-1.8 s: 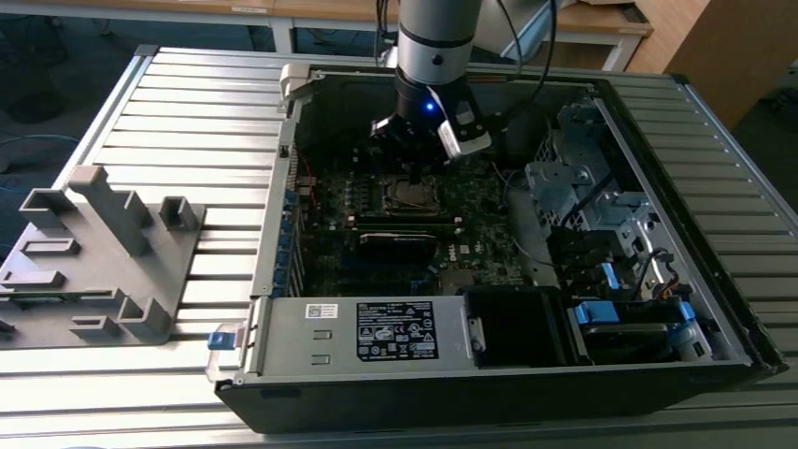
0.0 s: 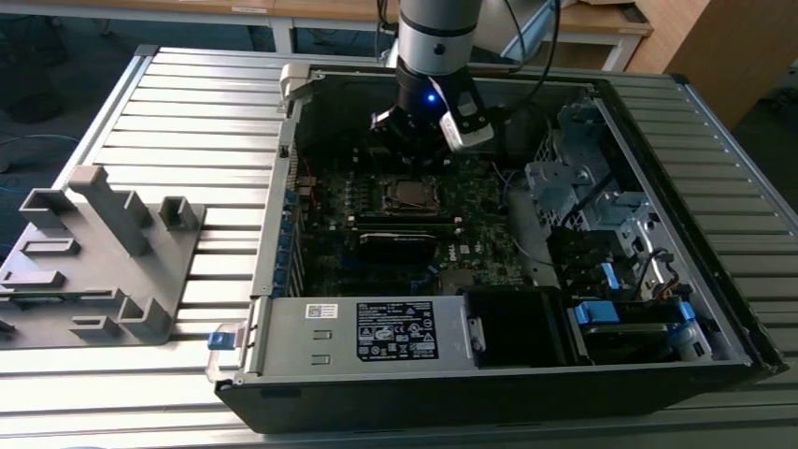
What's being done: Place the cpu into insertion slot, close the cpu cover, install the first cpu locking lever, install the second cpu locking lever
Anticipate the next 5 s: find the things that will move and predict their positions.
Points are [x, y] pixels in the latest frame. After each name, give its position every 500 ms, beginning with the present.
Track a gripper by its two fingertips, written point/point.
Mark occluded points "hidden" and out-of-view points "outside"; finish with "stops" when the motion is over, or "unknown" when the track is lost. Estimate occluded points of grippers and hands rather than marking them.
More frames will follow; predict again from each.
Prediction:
gripper: [417, 174]/[417, 174] [418, 172]/[417, 172] [418, 169]/[417, 169] [418, 168]/[418, 168] [416, 168]/[415, 168] [409, 168]/[409, 168] [401, 169]/[401, 169] [395, 169]/[394, 169] stops

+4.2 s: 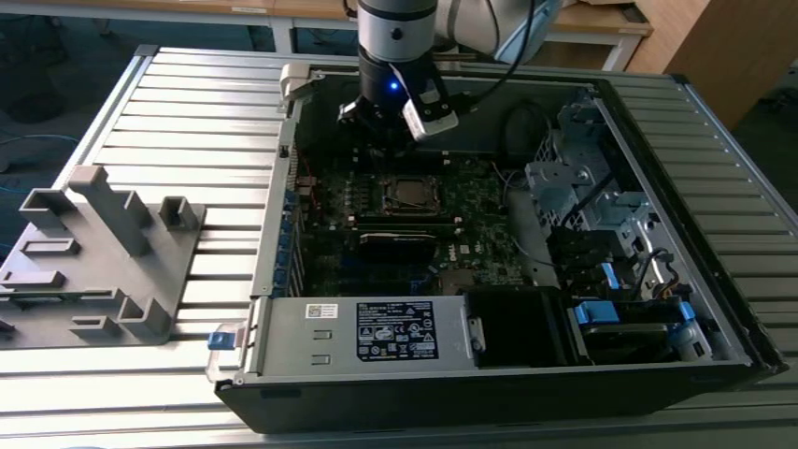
gripper: [392, 168]/[392, 168] [392, 165]/[392, 165] [392, 164]/[392, 164] [391, 164]/[390, 164] [382, 165]/[381, 165] [376, 165]/[375, 165] [375, 165]/[375, 165] [375, 165]/[375, 165] stops

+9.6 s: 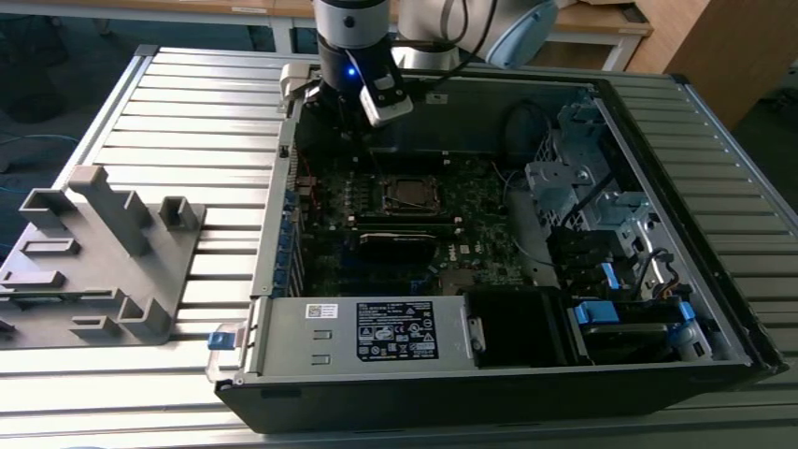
metal cpu locking lever: [373, 163] [373, 163] [373, 163] [374, 162] [374, 162] [376, 160] [380, 158] [384, 156] [389, 154] [397, 161] [403, 166]
gripper: [361, 152]/[361, 152] [361, 150]/[361, 150] [361, 149]/[361, 149] [362, 149]/[361, 149] [364, 149]/[364, 149] [368, 149]/[368, 149] [373, 149]/[373, 149] [380, 149]/[379, 149] stops

